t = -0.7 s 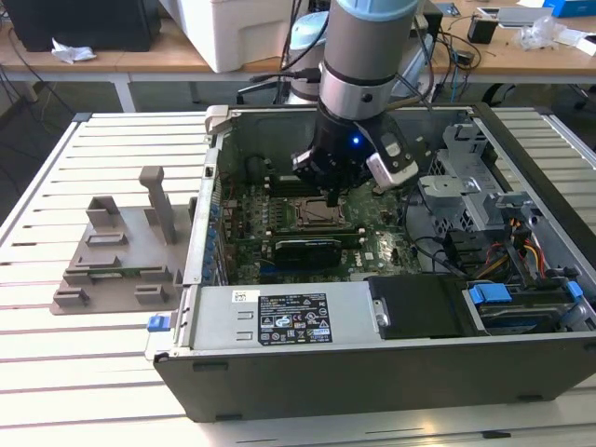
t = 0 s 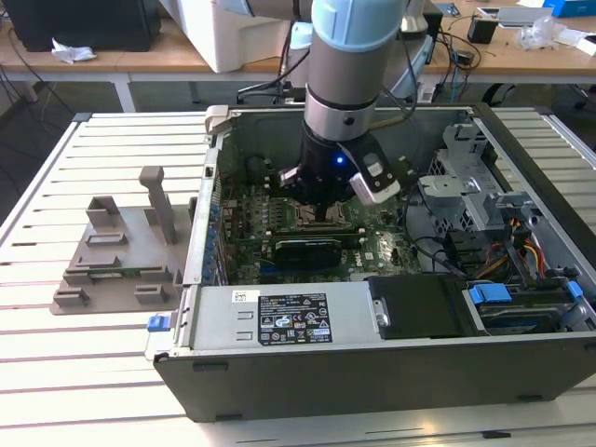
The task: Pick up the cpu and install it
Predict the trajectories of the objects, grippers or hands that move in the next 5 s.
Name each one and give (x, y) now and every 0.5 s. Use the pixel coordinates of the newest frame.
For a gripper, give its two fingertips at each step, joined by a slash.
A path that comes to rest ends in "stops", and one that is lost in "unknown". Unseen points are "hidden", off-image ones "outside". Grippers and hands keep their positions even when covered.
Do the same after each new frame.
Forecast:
gripper: (320, 214)/(320, 214) (308, 221)/(308, 221) (302, 226)/(302, 226) (296, 228)/(296, 229) (293, 228)/(292, 228) (292, 225)/(292, 225) (293, 218)/(292, 218) (297, 212)/(296, 212) (303, 206)/(303, 206) (311, 205)/(311, 205) (318, 208)/(317, 208)

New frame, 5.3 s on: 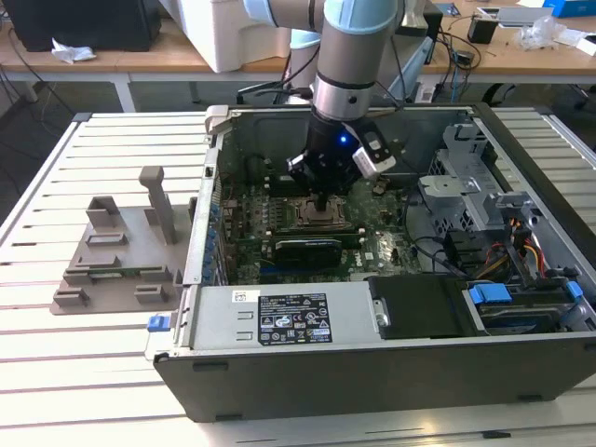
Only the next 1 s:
gripper: (319, 206)/(319, 206) (320, 193)/(320, 193) (321, 183)/(320, 183)

